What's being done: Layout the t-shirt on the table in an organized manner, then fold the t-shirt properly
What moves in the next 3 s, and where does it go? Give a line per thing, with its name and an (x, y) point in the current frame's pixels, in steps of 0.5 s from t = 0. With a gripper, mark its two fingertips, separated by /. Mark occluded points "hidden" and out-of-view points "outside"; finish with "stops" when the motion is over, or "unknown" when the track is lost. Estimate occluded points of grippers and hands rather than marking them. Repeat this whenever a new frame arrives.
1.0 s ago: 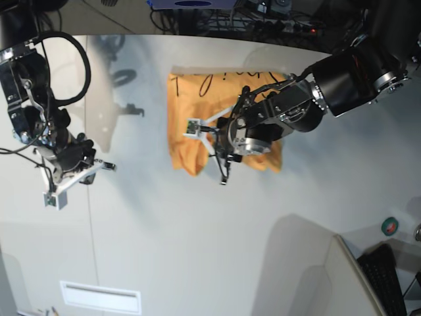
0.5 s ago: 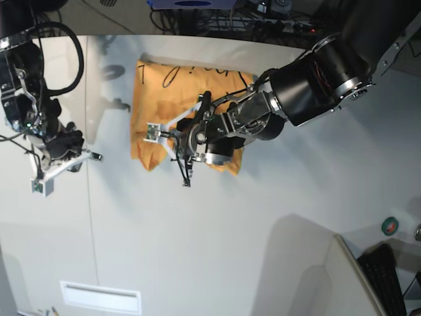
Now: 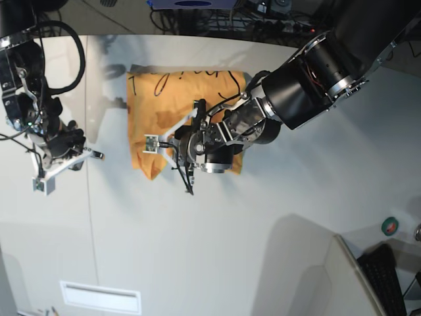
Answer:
robot's left gripper: (180, 148)/(181, 143) (174, 189)/(178, 157) (211, 154)/(211, 154) (226, 95)/(226, 95) (227, 115)/(227, 115) (262, 30)/(262, 30) outside
robot's right gripper: (77, 171)/(77, 171) (79, 174)/(79, 174) (134, 133)/(134, 133) (160, 100)/(160, 100) (152, 103)/(152, 103) (113, 13)/(112, 13) outside

